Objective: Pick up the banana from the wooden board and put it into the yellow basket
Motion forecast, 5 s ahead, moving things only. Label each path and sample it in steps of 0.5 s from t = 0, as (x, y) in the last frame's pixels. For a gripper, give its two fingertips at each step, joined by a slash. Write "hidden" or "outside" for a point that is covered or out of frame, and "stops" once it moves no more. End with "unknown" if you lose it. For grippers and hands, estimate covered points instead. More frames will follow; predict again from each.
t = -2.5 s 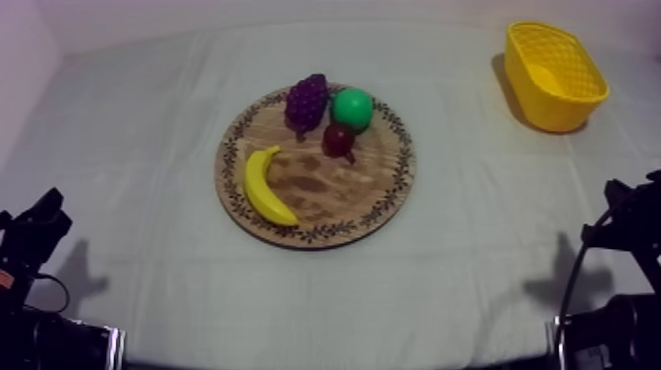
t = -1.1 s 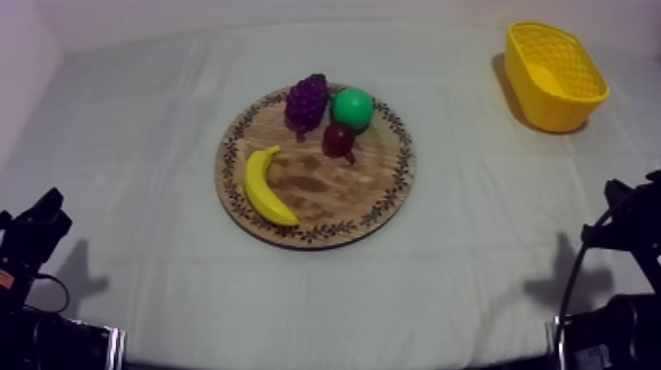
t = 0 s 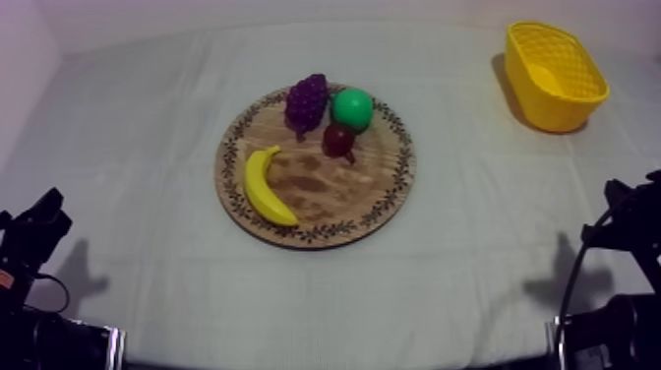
robot's right gripper: (610, 187)/(610, 186) (610, 187)/(610, 186) (607, 175)/(608, 175) (587, 77)/(588, 77) (455, 39)/(460, 38) (316, 68)/(324, 65) (265, 141)/(290, 126) (244, 166)/(314, 120) (236, 184)/(297, 140) (237, 196)/(288, 157) (238, 199)/(282, 164)

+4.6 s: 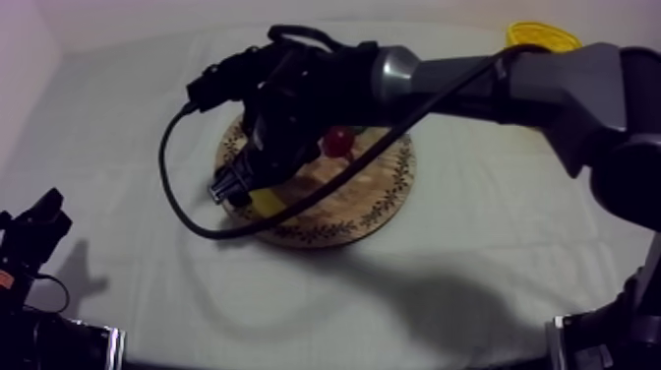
yellow banana: (264, 188) (264, 188) (268, 186) (268, 171) (322, 77) (435, 17) (537, 18) (565, 37) (559, 56) (553, 75) (550, 85)
robot's right gripper: (239, 198)/(288, 160) (236, 195)/(278, 162) (241, 195)/(264, 175) (239, 176)/(259, 160) (278, 71)/(301, 60) outside outside (548, 39)/(565, 43) (534, 64)/(552, 67) (527, 58)/(549, 63) (555, 50)/(563, 53)

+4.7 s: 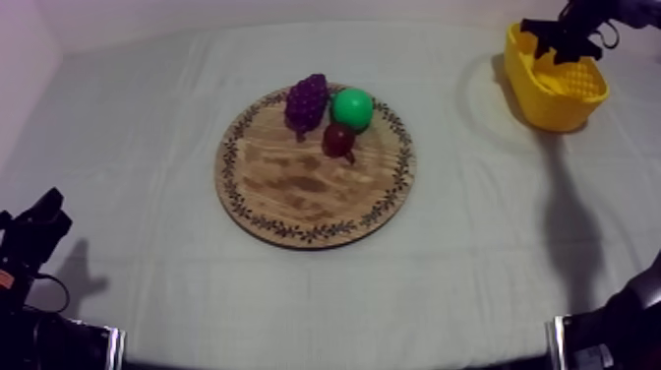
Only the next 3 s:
robot's right gripper: (531, 56)/(553, 61) (575, 52)/(577, 53) (606, 84)/(607, 84) (598, 164)/(598, 164) (597, 195)/(598, 195) (602, 192)/(602, 192) (605, 189)/(606, 189)

